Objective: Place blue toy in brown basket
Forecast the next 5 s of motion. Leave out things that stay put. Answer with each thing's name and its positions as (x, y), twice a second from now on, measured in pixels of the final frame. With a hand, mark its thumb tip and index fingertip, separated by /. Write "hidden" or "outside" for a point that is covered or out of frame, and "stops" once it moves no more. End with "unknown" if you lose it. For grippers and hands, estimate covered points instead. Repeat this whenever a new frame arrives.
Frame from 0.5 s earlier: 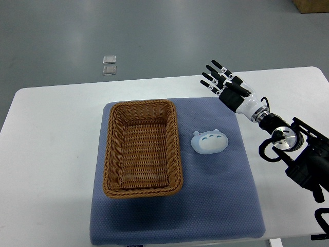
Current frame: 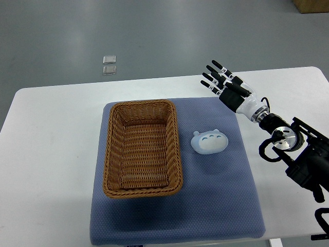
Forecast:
light blue plush toy: (210, 143) (210, 143) (210, 143) (210, 143) (210, 143) (210, 143) (211, 139) (213, 130) (162, 118) (136, 136) (141, 138)
black and white robot hand: (212, 74)/(212, 61) (205, 74)/(206, 57) (198, 75)/(199, 54) (207, 97)/(196, 73) (216, 125)/(193, 101) (219, 145)/(195, 122) (220, 149)/(200, 126) (218, 137)/(209, 117) (170, 124)/(157, 103) (143, 142)/(130, 122) (158, 133)/(140, 115)

